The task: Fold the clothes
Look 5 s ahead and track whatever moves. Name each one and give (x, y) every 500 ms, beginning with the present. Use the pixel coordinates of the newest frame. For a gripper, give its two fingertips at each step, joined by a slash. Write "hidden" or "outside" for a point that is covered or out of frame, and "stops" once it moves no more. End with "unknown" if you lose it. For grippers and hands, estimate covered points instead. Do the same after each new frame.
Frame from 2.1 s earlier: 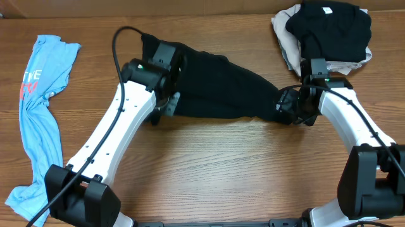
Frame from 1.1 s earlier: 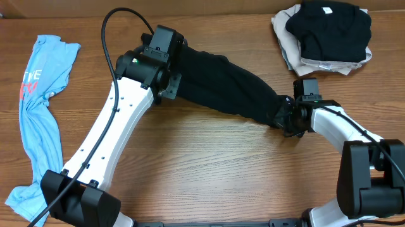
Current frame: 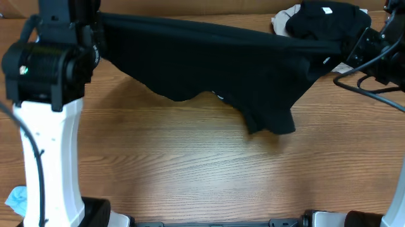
black t-shirt: (218, 63) (201, 49) (201, 20) (202, 26) (196, 60) (198, 84) (200, 110) stops
robot's left gripper: (64, 23)/(65, 23) outside outside (60, 7)/(60, 7) (91, 74)/(92, 74) (96, 103)/(96, 103) (117, 150)/(124, 148) (112, 131)/(141, 123) (96, 58)/(125, 54) (114, 63)/(123, 62) (121, 69)/(131, 67)
robot's right gripper: (345, 46)/(345, 46) (354, 11)/(354, 11) outside outside (301, 60)/(301, 60) (292, 116)/(292, 116) (279, 160)/(288, 165) (271, 142)/(286, 150) (268, 107)/(289, 113) stops

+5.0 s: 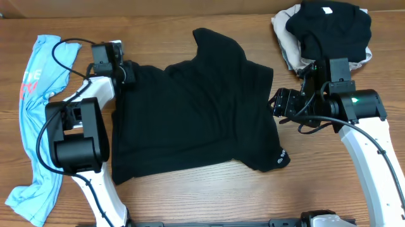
black t-shirt: (197, 112) (197, 112) (197, 112) (197, 112) (197, 112) (195, 111) (192, 109) (190, 108) (190, 108) (190, 108) (186, 105)
robot's left gripper: (121, 69)/(131, 67) (128, 64)/(134, 63) (127, 58)/(133, 57) (128, 61)/(139, 59) (135, 61)/(135, 61) (109, 54)/(109, 54) (96, 74)/(96, 74) (94, 75)/(94, 74) (94, 73)/(94, 73) (91, 73)/(91, 73) (76, 60)/(77, 60)
robot's right gripper: (268, 107)/(290, 113) (268, 107)/(291, 113) (269, 106)/(292, 113) (269, 106)/(293, 113) (268, 106)/(293, 113) (269, 106)/(294, 113) (268, 92)/(293, 97) (257, 69)/(280, 70) (257, 73)/(276, 72) (270, 74)/(272, 74) (278, 77)/(286, 78)

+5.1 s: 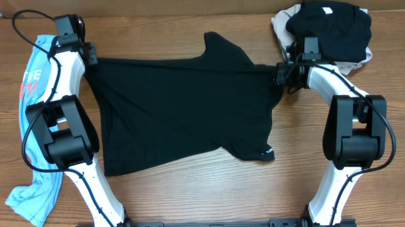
robot's left gripper: (77, 56)/(78, 56) (79, 70)/(108, 67) (74, 73)/(108, 63) (91, 111)/(127, 102) (94, 168)/(122, 147) (104, 163)/(125, 152) (109, 162)/(123, 156) (114, 160)/(114, 160) (114, 159)/(114, 159) (113, 159)/(113, 159) (110, 158)/(110, 158)
robot's right gripper: (275, 77)/(288, 79) (277, 66)/(293, 69) (278, 59)/(298, 63) (285, 104)/(306, 110) (266, 135)/(286, 141) (260, 135)/(281, 139) (260, 134)/(283, 139) (261, 139)/(282, 143) (255, 155)/(272, 160) (259, 157)/(271, 162) (287, 141)/(287, 141)

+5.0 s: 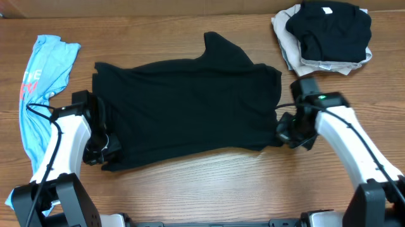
black t-shirt: (187, 106) (192, 113) (191, 105) (192, 94) stops
robot's left gripper: (110, 158)/(110, 158) (117, 165)/(118, 165) (112, 156)/(112, 156) (102, 131)/(102, 131) (107, 122)/(107, 122) (103, 108)/(106, 107) (87, 103)/(113, 88) (99, 120)/(124, 107) (107, 136)/(130, 124) (100, 141)/(122, 129) (103, 133)/(118, 125)
robot's right gripper: (287, 141)/(287, 141) (295, 150)/(295, 150) (293, 122)/(293, 122) (283, 99)/(283, 99) (278, 93)/(278, 93) (275, 88)/(275, 88) (264, 82)/(290, 90) (266, 97)/(286, 103) (266, 106)/(281, 111) (267, 105)/(282, 110) (269, 109)/(280, 113)

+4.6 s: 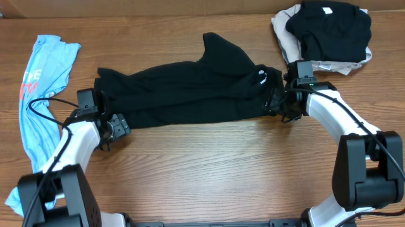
black t-shirt: (193, 91) (194, 93) (195, 96) (197, 105) (197, 122) (193, 131) stops
robot's left gripper: (100, 140)/(122, 128) (106, 131)/(115, 126) (108, 129)/(108, 129) (93, 125)/(93, 125) (88, 136)/(88, 136) (81, 137)/(90, 134) (94, 86)/(122, 78) (103, 78)/(130, 73) (108, 86)/(133, 81) stops
robot's right gripper: (267, 105)/(282, 110) (270, 110)/(280, 113) (275, 110)/(275, 110) (290, 137)/(290, 137) (292, 155)/(293, 155) (279, 141)/(292, 148) (270, 105)/(284, 108) (269, 112)/(278, 113) (273, 109)/(279, 109) (263, 111)/(276, 113) (270, 116)/(271, 116)

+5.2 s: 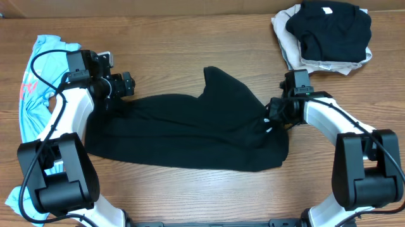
black t-shirt: (195, 129) (215, 123) (216, 124) (216, 124) (217, 123) (216, 122) (211, 116) (211, 116) (211, 117) (210, 117) (208, 120)
robot's left gripper: (110, 88)/(133, 83) (111, 87)/(131, 83) (117, 79)/(139, 79) (121, 89)/(142, 88) (133, 87)/(141, 87) (131, 70)/(131, 70) (127, 63)/(128, 62) (128, 68)/(128, 68) (127, 70)/(128, 69) (123, 67)/(123, 67) (115, 74)/(115, 74)
robot's right gripper: (276, 114)/(277, 115) (296, 115)/(308, 121) (293, 85)/(318, 93) (268, 80)/(292, 83) (264, 74)/(285, 76) (262, 56)/(282, 56) (240, 62)/(260, 61) (236, 72)/(253, 70) (244, 63)/(246, 63) (251, 63)/(251, 63) (257, 94)/(257, 94)

